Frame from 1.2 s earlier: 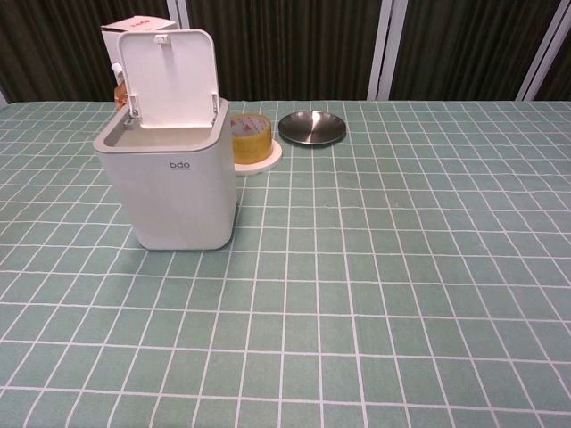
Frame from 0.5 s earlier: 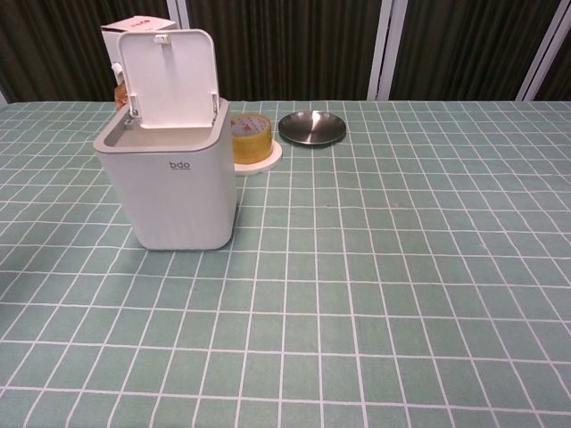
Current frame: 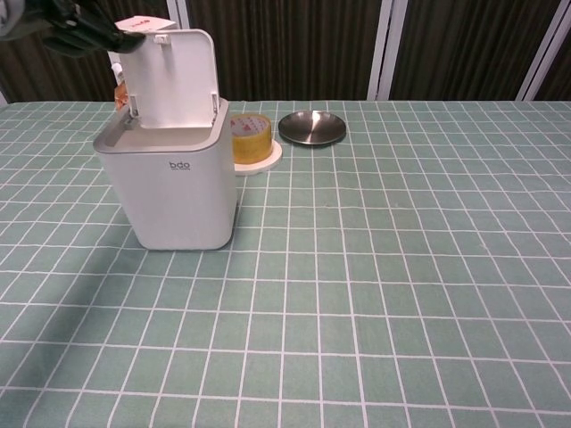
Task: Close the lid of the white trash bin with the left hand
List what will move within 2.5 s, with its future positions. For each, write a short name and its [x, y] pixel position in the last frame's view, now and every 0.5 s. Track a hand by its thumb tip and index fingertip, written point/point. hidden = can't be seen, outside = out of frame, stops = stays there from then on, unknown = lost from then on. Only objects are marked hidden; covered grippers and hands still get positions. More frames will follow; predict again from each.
white trash bin lid: [170, 78] [168, 79] [162, 101] [163, 120] stops
left robot hand: [145, 37]/[153, 0] [184, 62]/[194, 26] [154, 122]/[181, 85] [138, 163]/[175, 123] [107, 144]/[156, 88] outside

